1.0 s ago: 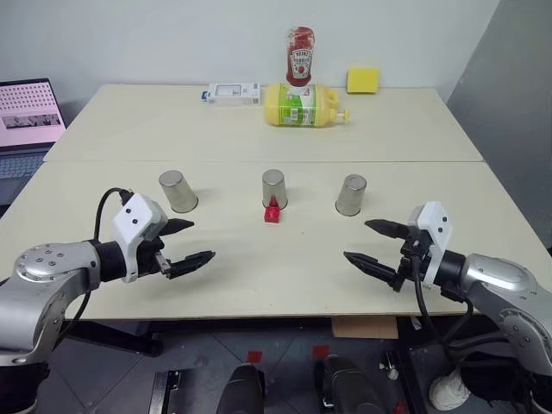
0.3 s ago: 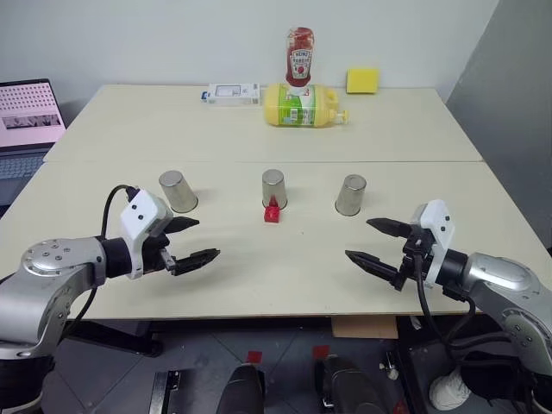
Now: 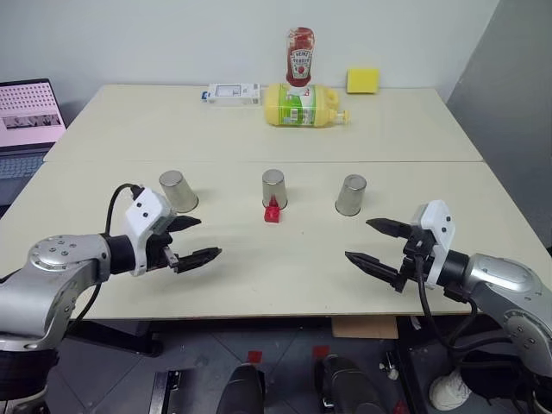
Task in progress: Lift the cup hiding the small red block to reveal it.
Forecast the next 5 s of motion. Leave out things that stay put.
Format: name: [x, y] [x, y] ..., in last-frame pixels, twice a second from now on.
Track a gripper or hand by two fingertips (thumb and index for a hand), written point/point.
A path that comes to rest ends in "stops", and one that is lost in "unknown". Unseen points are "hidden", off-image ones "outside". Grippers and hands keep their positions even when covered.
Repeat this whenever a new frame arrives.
steel cup: [274, 189] [274, 189] [274, 189] [273, 174] [248, 204] [185, 193] [175, 190] [175, 190] [175, 190] [177, 188] [133, 165]
steel cup: [179, 191] [179, 191] [179, 191] [179, 191] [199, 191] [251, 191] [261, 191] stops
small red block: [272, 214] [272, 214] [272, 214] [272, 214] hidden hidden hidden hidden hidden hidden [181, 197]
left gripper: [202, 221]/[222, 249] [202, 223]/[222, 251] [192, 225]/[214, 253] [191, 224]/[213, 251] [191, 219]/[214, 247] [191, 216]/[215, 245] [152, 199]/[183, 215] [159, 184]/[187, 195] [171, 184]/[198, 190] [168, 179]/[194, 184] [122, 157]/[151, 159]
right gripper: [366, 222]/[345, 253] [366, 223]/[345, 254] [363, 216]/[342, 249] [360, 214]/[339, 247] [359, 215]/[338, 248] [357, 216]/[337, 250] [346, 215]/[328, 251] [334, 216]/[319, 254] stops
hand on the left: outside outside [436, 150]/[424, 148] [301, 175]/[279, 167] [280, 201]/[253, 196] [264, 163]/[238, 162] outside outside outside outside outside
hand on the right: outside outside outside [476, 91]/[461, 103] [213, 117]/[190, 115] [246, 167]/[209, 139] outside outside outside outside outside

